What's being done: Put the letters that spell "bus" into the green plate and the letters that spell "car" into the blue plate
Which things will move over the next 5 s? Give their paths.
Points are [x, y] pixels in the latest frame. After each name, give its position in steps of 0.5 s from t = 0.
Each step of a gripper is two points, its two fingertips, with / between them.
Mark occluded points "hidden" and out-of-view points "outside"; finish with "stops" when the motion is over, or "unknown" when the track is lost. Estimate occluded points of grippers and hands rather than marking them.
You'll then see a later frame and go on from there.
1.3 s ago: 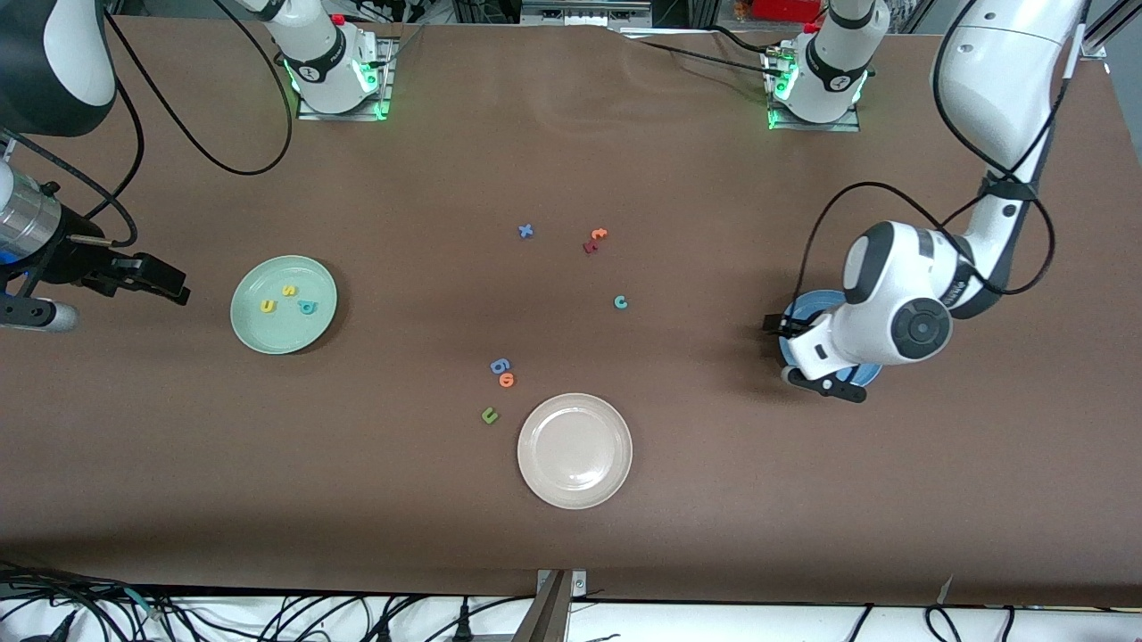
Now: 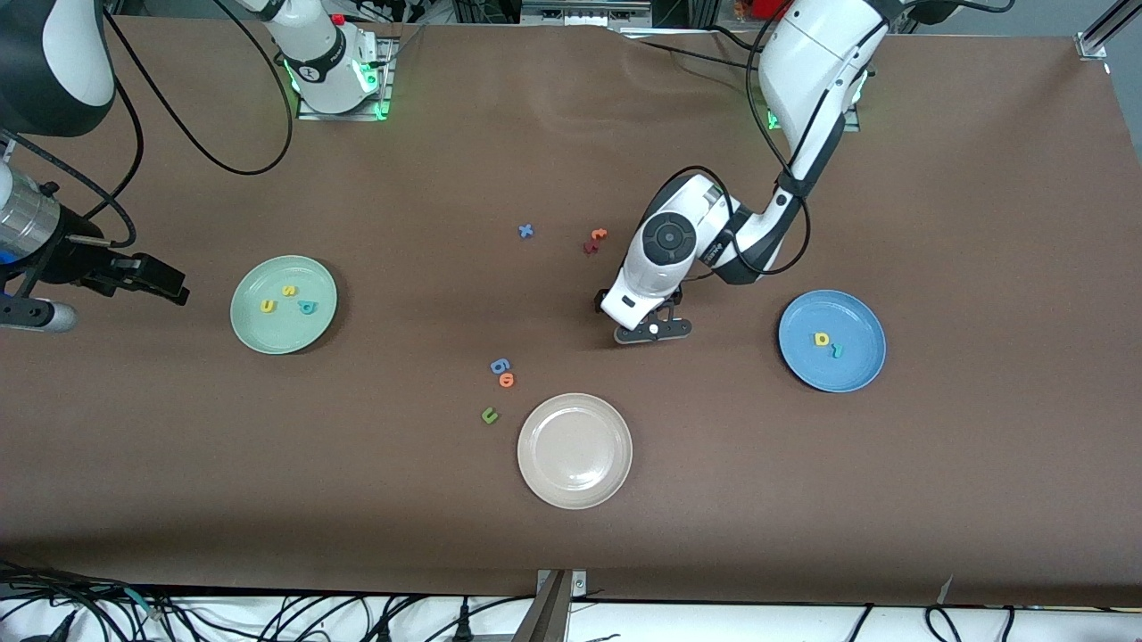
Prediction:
robot's left gripper: [610, 308]/[654, 303] [602, 301]/[642, 295] [607, 298]/[629, 295] [608, 298]/[628, 294] [611, 298]/[625, 295] [613, 298]/[624, 296] [613, 299]/[624, 297] [643, 308]/[654, 307] [725, 319]/[738, 320] [792, 330]/[804, 334] [828, 331]/[843, 340]

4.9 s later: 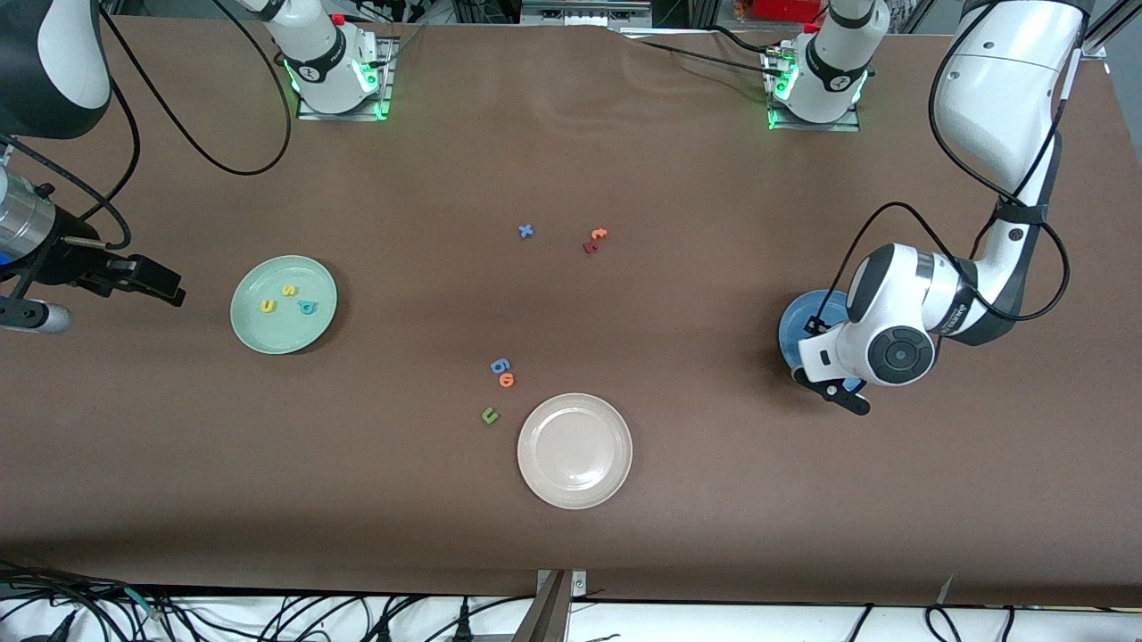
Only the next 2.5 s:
robot's left gripper: [825, 331]/[838, 338] [839, 325]/[882, 349] [884, 286]/[940, 304] [934, 246]/[1003, 252] [957, 243]/[1026, 239] [974, 221]/[1049, 225]

